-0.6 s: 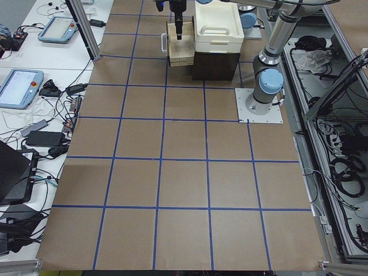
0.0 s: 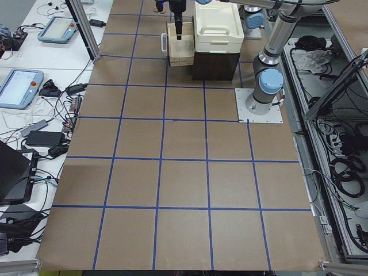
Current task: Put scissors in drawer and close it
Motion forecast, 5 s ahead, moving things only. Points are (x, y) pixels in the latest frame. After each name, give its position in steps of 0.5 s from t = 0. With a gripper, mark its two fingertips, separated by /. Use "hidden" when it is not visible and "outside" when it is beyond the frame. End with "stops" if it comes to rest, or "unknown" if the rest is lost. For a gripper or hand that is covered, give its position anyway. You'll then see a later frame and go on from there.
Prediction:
orange-handled scissors: (159, 8) (165, 19) (172, 30) (176, 36) (177, 38) (179, 39) (180, 41) (180, 45) stops
left gripper: (158, 6)/(159, 6) (164, 17)/(165, 17) (170, 28)/(172, 28) (173, 34)/(176, 34) (175, 35)/(177, 35) (177, 36)/(179, 36) (175, 34)/(181, 34) (173, 30)/(183, 30) (171, 28)/(185, 28) outside outside
right gripper: (179, 40)/(179, 38) (179, 40)/(179, 38) (179, 40)/(179, 38) (179, 40)/(179, 38) (179, 40)/(179, 38) (179, 40)/(179, 38) (178, 40)/(178, 38) (177, 40)/(177, 38) (173, 40)/(173, 39) (164, 42)/(165, 40) (155, 43)/(156, 41)

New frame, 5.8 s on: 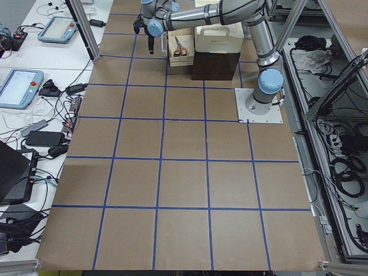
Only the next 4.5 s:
wooden drawer with white handle: (181, 44) (184, 44) (187, 44) (193, 44) (198, 44) (202, 44) (205, 44) stops
right gripper: (152, 54)/(152, 52) (159, 51)/(159, 49) (166, 48)/(166, 47) (172, 47)/(172, 46) (176, 47)/(176, 45) (176, 45)/(176, 44) (175, 44)/(175, 42) (175, 43)/(175, 41) stops

